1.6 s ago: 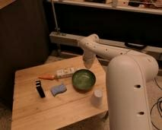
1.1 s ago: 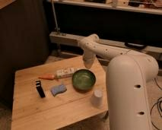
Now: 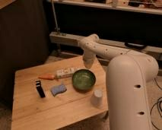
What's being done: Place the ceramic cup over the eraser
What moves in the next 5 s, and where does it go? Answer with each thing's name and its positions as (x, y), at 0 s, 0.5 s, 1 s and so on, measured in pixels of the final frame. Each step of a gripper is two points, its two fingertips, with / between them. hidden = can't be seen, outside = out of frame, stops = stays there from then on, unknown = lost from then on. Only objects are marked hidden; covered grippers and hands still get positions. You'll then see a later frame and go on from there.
robot's right gripper: (87, 68)/(88, 67) (87, 68)/(88, 67) (89, 71)/(92, 68) (89, 83)/(97, 74) (91, 87)/(102, 76) (92, 90)/(103, 79) (93, 94)/(105, 84) (93, 92)/(101, 86) (95, 90)/(96, 89) (92, 91)/(97, 87) (89, 92)/(100, 81)

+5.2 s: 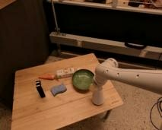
white cup: (98, 97) (97, 99) (97, 99) (97, 99) (97, 99) (98, 99) (98, 99) (97, 90) (86, 76) (68, 64) (60, 71)
white labelled bottle: (67, 73) (67, 73) (67, 73) (67, 73) (67, 73) (67, 73) (67, 73) (67, 73) (67, 73) (67, 73) (70, 63)
robot's right gripper: (88, 91)/(100, 81) (89, 91)/(100, 81) (89, 93)/(101, 82) (92, 96)/(104, 85) (92, 97)/(104, 86) (94, 95)/(100, 89) (96, 92)/(96, 91) (96, 84)/(97, 83) (86, 66)/(87, 65) (66, 56)/(67, 55) (45, 53)/(46, 52)

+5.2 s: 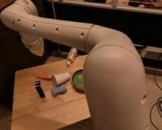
robot's right gripper: (41, 54)/(42, 53) (42, 58)/(43, 56) (58, 71)/(63, 58) (64, 74)/(68, 61) (69, 67)/(68, 54) (75, 63)/(72, 50) (69, 62)/(62, 50) (63, 67)/(55, 59) (66, 75)/(59, 67) (66, 79)/(60, 72) (65, 80)/(60, 73)

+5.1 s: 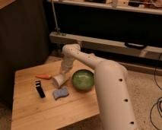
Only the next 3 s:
white cup: (60, 80) (60, 80) (60, 78) (64, 74) (60, 71) (47, 70) (37, 70)
robot's right gripper: (65, 80)/(59, 73) (66, 81)/(60, 75) (63, 74)/(62, 73) (62, 69)/(61, 69) (59, 67)/(58, 66) (46, 66)/(45, 65) (33, 67)/(31, 66)

